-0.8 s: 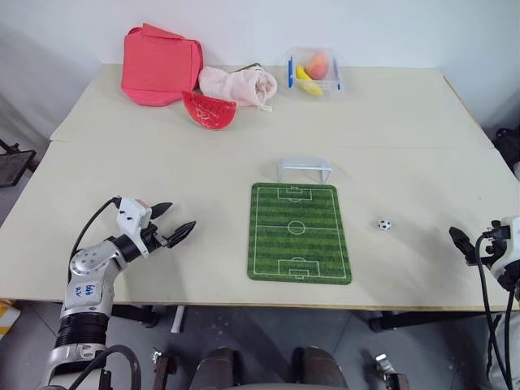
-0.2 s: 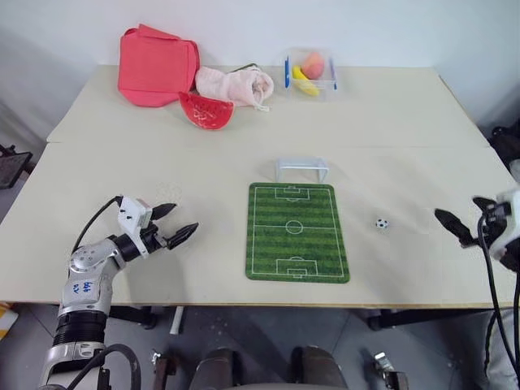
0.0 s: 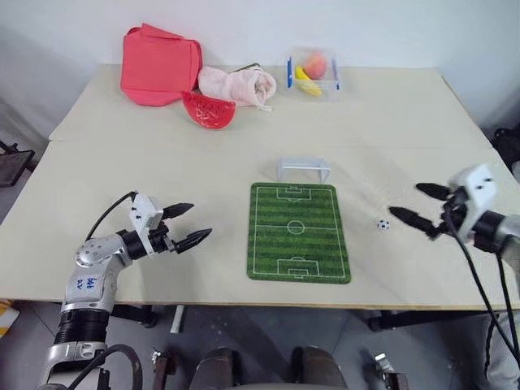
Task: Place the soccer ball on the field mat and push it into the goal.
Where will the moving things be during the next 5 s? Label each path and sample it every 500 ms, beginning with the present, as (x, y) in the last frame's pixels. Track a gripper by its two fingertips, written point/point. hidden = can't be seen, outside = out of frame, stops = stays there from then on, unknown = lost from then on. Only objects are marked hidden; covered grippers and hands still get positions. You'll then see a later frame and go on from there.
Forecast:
small soccer ball: (383, 225) (382, 224) (380, 223) (369, 208) (302, 273) (292, 262) (292, 260) (291, 253) (291, 243) (292, 203) (294, 169)
left gripper: (194, 205)/(213, 229) (193, 222)/(210, 247) (192, 218)/(210, 242) (201, 212)/(215, 242) (229, 233)/(231, 274) (234, 230)/(237, 272) (231, 230)/(235, 271) (230, 227)/(234, 267) (231, 223)/(234, 263) (215, 208)/(225, 244) (191, 186)/(209, 215)
right gripper: (388, 208)/(415, 185) (371, 232)/(390, 209) (368, 230)/(379, 213) (358, 212)/(363, 202) (297, 282)/(292, 266) (288, 270)/(284, 257) (287, 275)/(282, 255) (286, 267)/(284, 252) (286, 255)/(286, 249) (315, 231)/(317, 224) (361, 230)/(366, 216)

